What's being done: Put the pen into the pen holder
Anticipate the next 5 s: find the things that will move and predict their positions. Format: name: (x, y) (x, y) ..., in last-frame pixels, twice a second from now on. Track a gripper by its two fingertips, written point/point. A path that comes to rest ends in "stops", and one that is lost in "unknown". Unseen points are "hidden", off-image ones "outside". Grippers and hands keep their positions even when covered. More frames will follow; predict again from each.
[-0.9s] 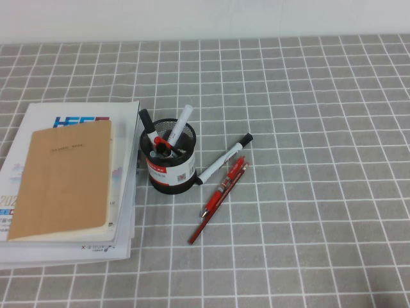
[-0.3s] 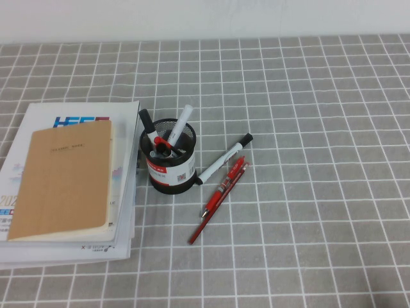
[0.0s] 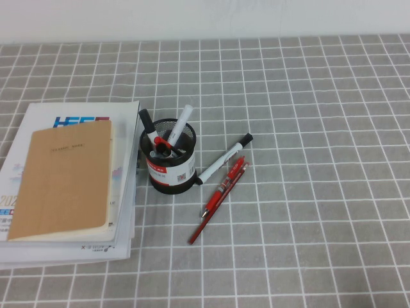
red pen: (223, 187) (223, 187) (223, 187) (223, 187) (223, 187) (223, 187) (226, 188) (231, 189) (236, 191) (225, 158) (205, 102)
dark red pencil: (219, 203) (219, 203) (219, 203) (219, 203) (219, 203) (219, 203) (224, 205) (233, 207) (242, 209) (247, 210) (250, 211)
robot's right gripper: outside outside outside (397, 190)/(397, 190) (328, 172)/(328, 172) (248, 148)/(252, 149) (231, 161)/(242, 164) (226, 164)/(237, 167) (233, 170)/(239, 171) (252, 155)/(254, 155) (239, 104)/(240, 105)

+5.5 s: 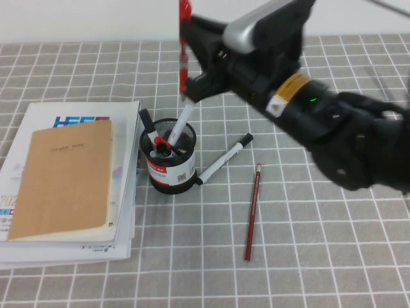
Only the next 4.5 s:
red pen: (184, 46) (179, 102) (176, 135) stops
robot's right gripper: (186, 27)/(187, 26) (177, 83)/(179, 83) (171, 85)/(189, 77) (255, 116)/(255, 116) (322, 151)/(322, 151) (400, 169)/(400, 169) outside outside outside outside

